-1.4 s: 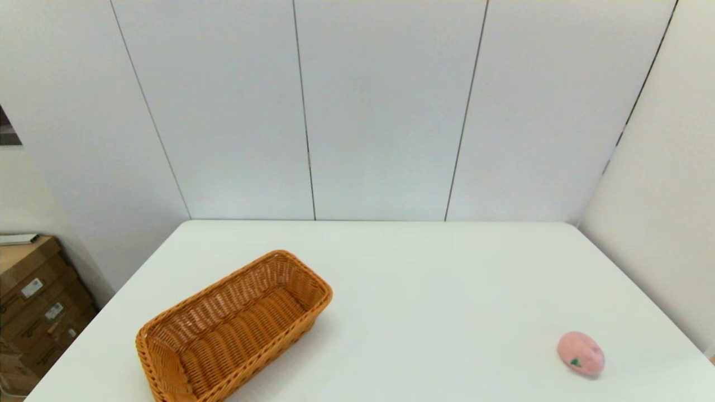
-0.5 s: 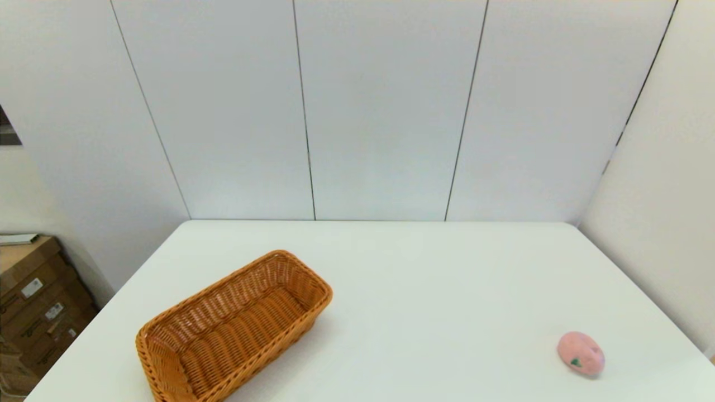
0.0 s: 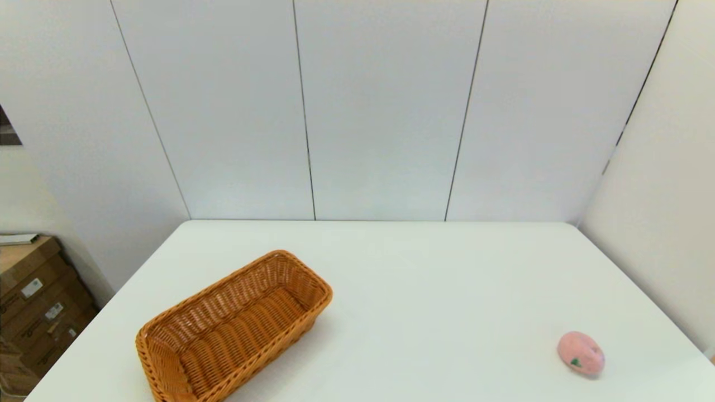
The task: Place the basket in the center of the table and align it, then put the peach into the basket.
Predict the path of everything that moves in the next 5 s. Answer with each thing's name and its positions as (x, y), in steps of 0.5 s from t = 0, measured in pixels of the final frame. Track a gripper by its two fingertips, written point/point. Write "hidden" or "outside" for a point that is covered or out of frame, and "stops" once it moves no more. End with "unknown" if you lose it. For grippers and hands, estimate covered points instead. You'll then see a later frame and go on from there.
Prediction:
brown wicker basket: (232, 328) (232, 328) (232, 328) (232, 328) (232, 328) (232, 328) (236, 327) (243, 325) (251, 323) (299, 314) (347, 305)
left gripper: outside outside outside (139, 346)/(82, 391) (194, 358)/(136, 393) (206, 359)/(152, 389) (202, 350)/(158, 377) (198, 344)/(170, 361) (194, 338)/(182, 345) (242, 319)/(231, 326) (290, 300)/(280, 307)

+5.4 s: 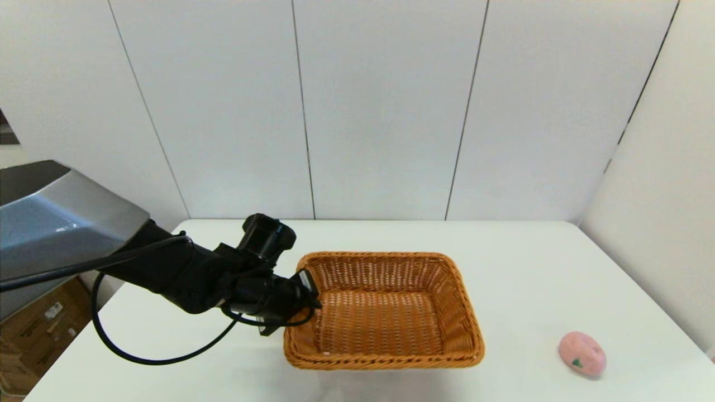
brown wicker basket: (382, 312) (392, 324) (386, 324) stops
left gripper: (321, 306)/(309, 313) (329, 316)/(317, 323) (325, 318)/(311, 325) (319, 310)/(301, 320) (304, 264)/(273, 285) (283, 221)/(239, 252) (194, 225)/(126, 252) (124, 265)/(57, 270) (59, 300)/(16, 295) outside outside

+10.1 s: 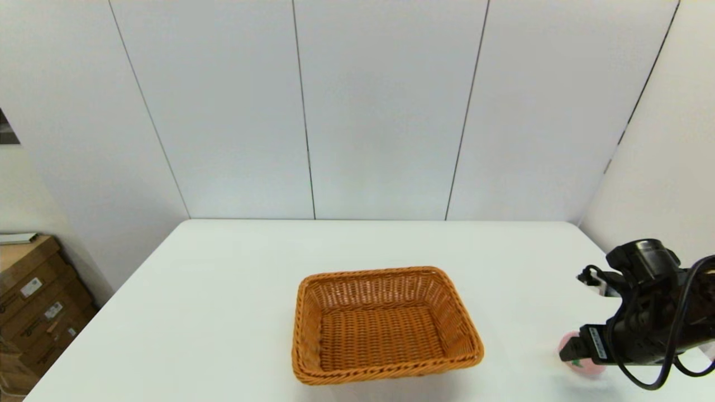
pink peach: (581, 354) (581, 354) (562, 336) (542, 316) (516, 307) (485, 308) (456, 309) (437, 318) (419, 327) (405, 334) (406, 336)
right gripper: (560, 355)/(608, 333) (563, 358)/(603, 336) (552, 341)/(584, 321) (540, 322)/(564, 306) (517, 313)/(538, 299) (485, 314)/(506, 300) (455, 315)/(476, 301) (432, 314)/(462, 302) (408, 313)/(448, 304) (399, 298)/(445, 290) (478, 251)/(534, 243)

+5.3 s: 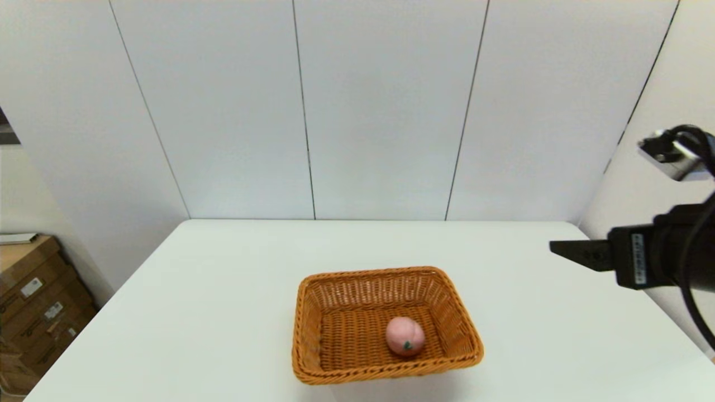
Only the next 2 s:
right gripper: (550, 246)/(617, 239) (692, 322)/(708, 328) outside outside outside

